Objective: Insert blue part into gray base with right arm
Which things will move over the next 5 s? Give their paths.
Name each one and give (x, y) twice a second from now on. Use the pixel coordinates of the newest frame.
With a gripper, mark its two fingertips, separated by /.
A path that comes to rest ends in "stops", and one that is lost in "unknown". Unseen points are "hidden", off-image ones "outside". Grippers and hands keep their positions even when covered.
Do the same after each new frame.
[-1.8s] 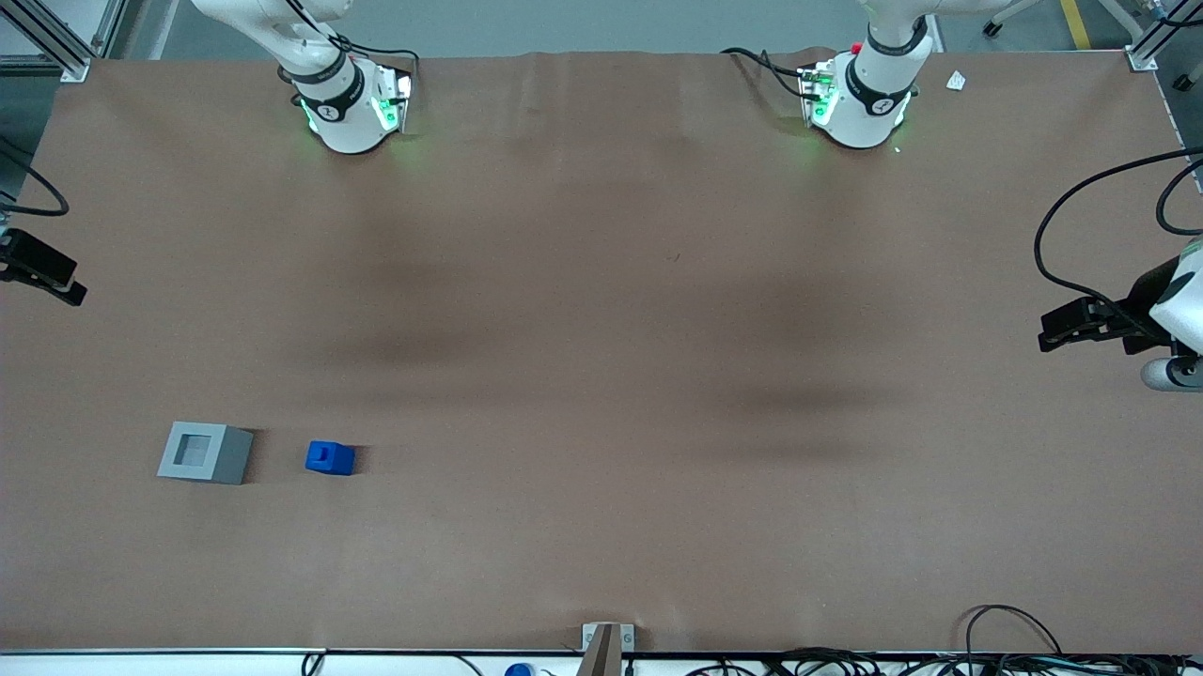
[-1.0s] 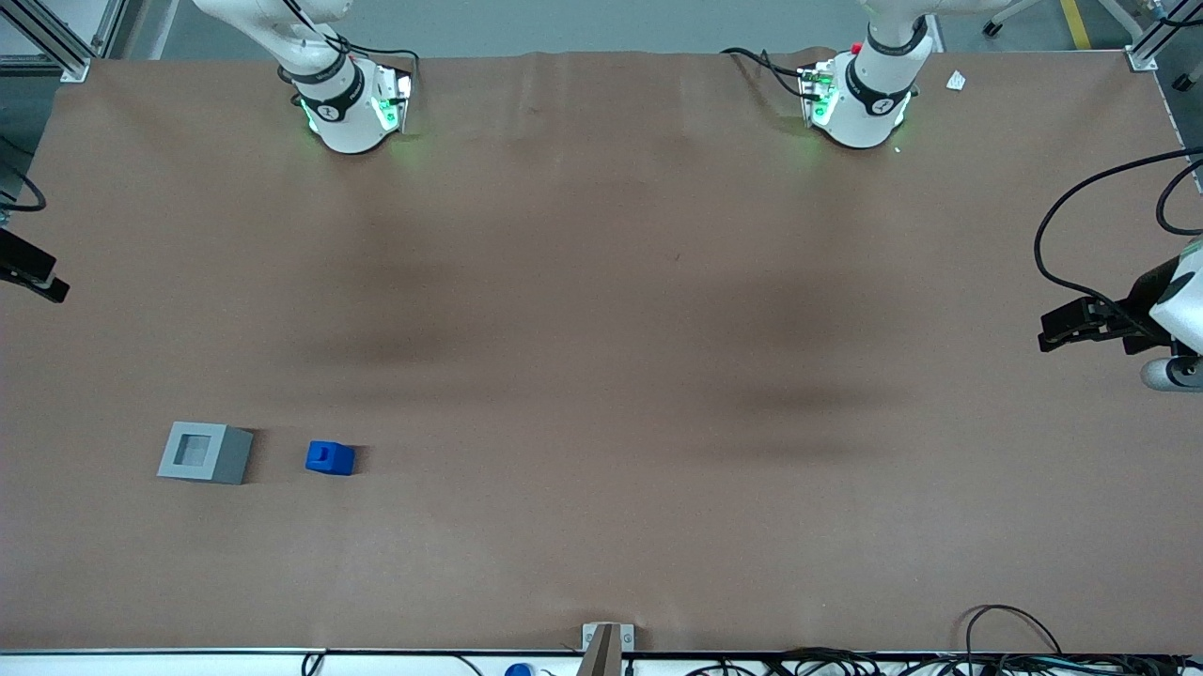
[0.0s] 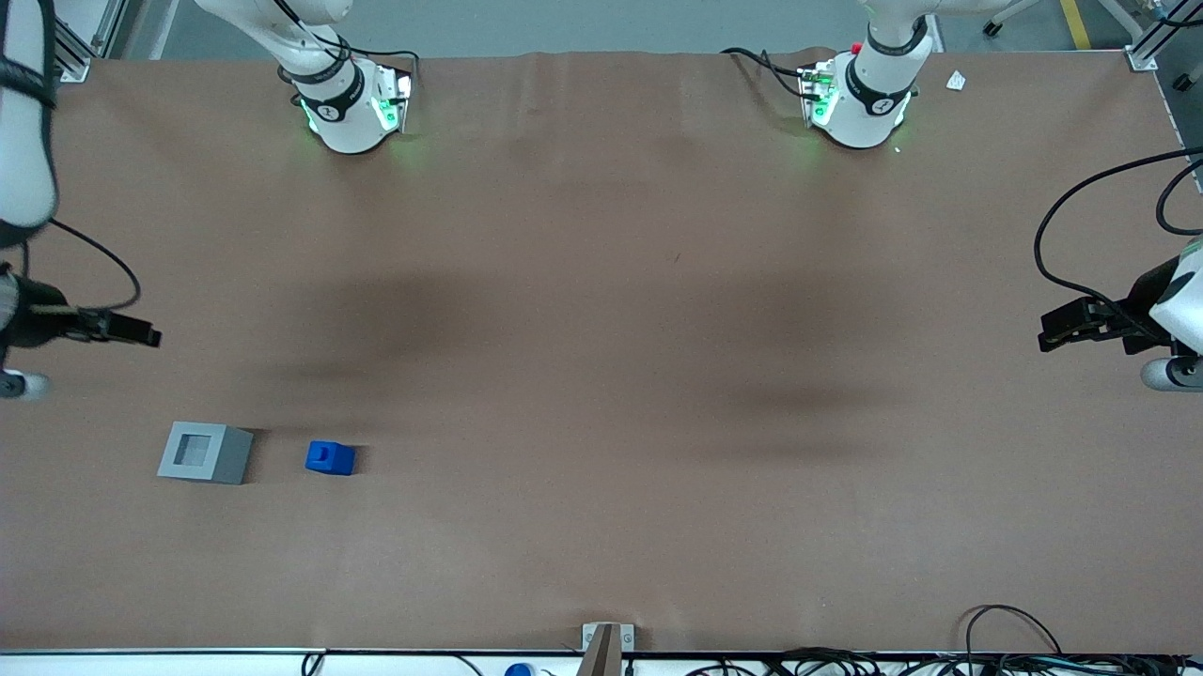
blue block part: (329, 458) (329, 458) (329, 458) (329, 458) (329, 458) (329, 458) (331, 458) (302, 459) (246, 460) (219, 455) (192, 451)
gripper: (98, 338)/(159, 342) (181, 404)/(239, 410) (252, 433)/(304, 438) (285, 439)/(335, 442) (297, 446)/(347, 449) (304, 448)/(349, 450) (311, 450)/(344, 452) (304, 455)/(331, 457) (216, 450)/(245, 453) (176, 447)/(205, 448) (165, 444)/(194, 444)

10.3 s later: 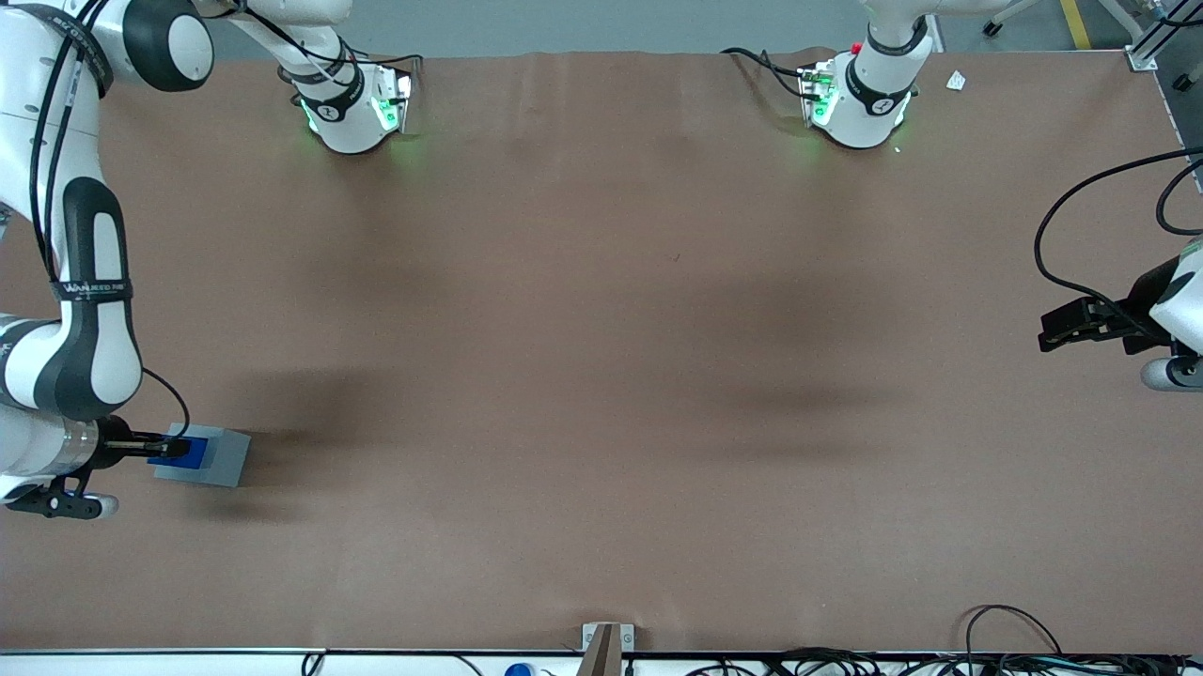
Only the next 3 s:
gripper: (158, 443)/(186, 447) (156, 444)/(187, 448) (143, 445)/(195, 452) (116, 433)/(172, 440) (12, 338)/(79, 345) (38, 279)/(111, 281) (33, 276)/(112, 278)

